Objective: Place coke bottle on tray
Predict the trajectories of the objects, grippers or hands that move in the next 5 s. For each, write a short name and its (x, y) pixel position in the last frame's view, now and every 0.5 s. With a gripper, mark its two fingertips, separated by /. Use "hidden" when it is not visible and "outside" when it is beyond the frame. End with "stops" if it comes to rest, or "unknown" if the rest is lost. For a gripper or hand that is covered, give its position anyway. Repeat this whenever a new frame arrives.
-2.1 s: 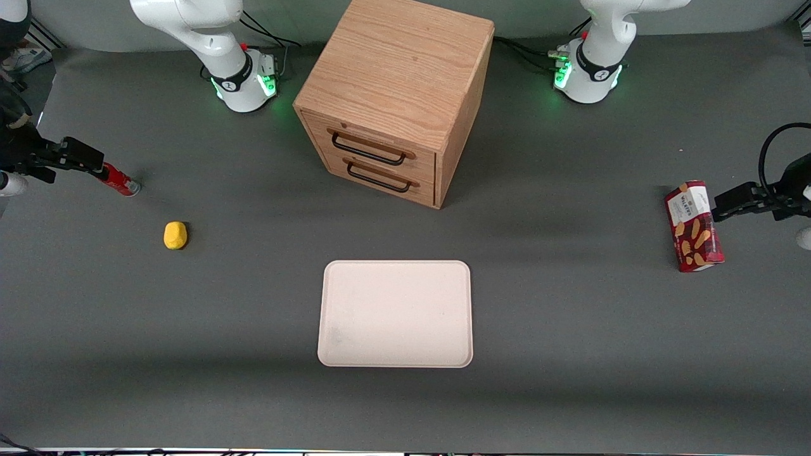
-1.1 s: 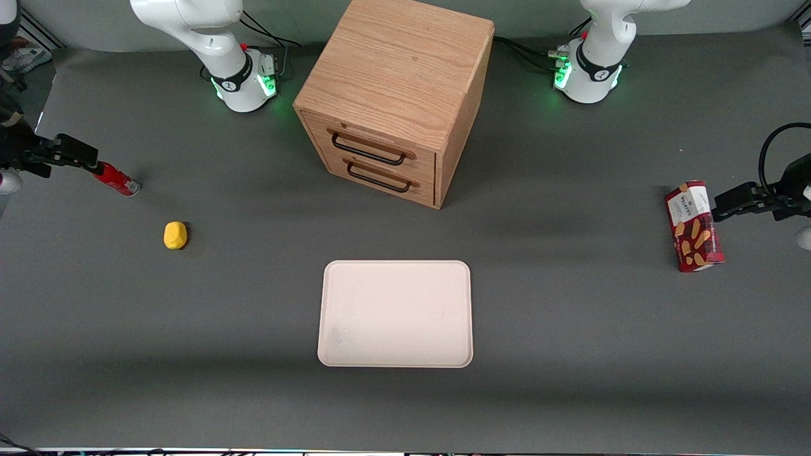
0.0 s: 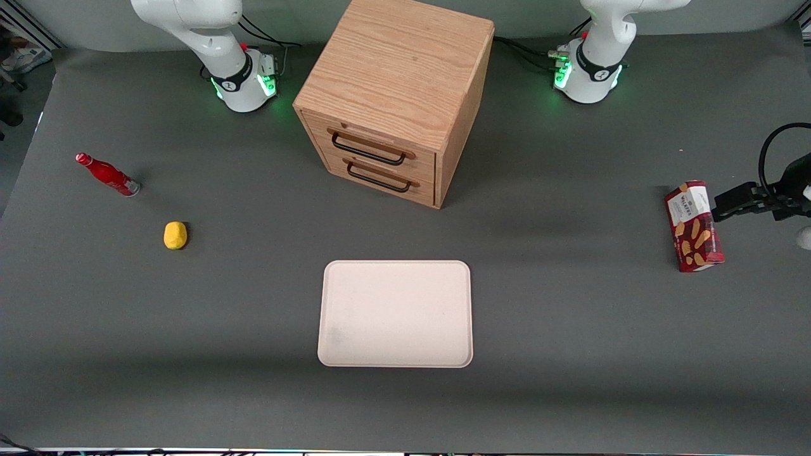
gripper: outside outside outside/(13, 96) (26, 140)/(64, 134) (54, 158)/(89, 153) (59, 162)/(94, 157) (71, 166)/(104, 161) (82, 164)/(108, 160) (85, 164)/(106, 161) stops

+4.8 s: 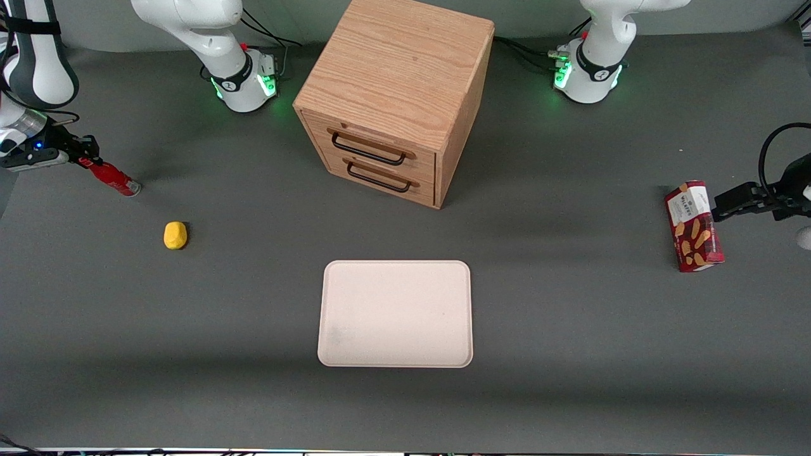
red coke bottle: (112, 177) (107, 180) (60, 170) (7, 139) (6, 132) (50, 172) (168, 209) (268, 226) (302, 249) (314, 284) (325, 308)
gripper: (89, 166)/(100, 164) (81, 168)/(93, 165) (30, 160)/(44, 156) outside outside outside/(8, 149) (135, 202)/(152, 196) (252, 215)/(269, 213) (276, 229)/(293, 228) (301, 278)/(316, 278) (308, 300)/(322, 300)

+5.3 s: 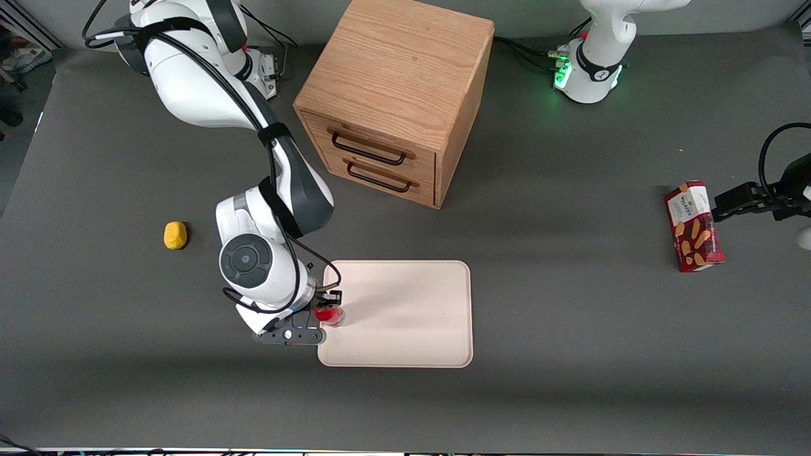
gripper: (313, 305)/(327, 305) (317, 305)/(331, 305) (319, 306)/(333, 306) (306, 306)/(344, 307) (302, 299)/(342, 300) (271, 248)/(317, 248) (229, 189)/(280, 189) (158, 179)/(211, 175) (75, 164)/(126, 157) (70, 144)/(118, 139) (72, 173)/(119, 169)

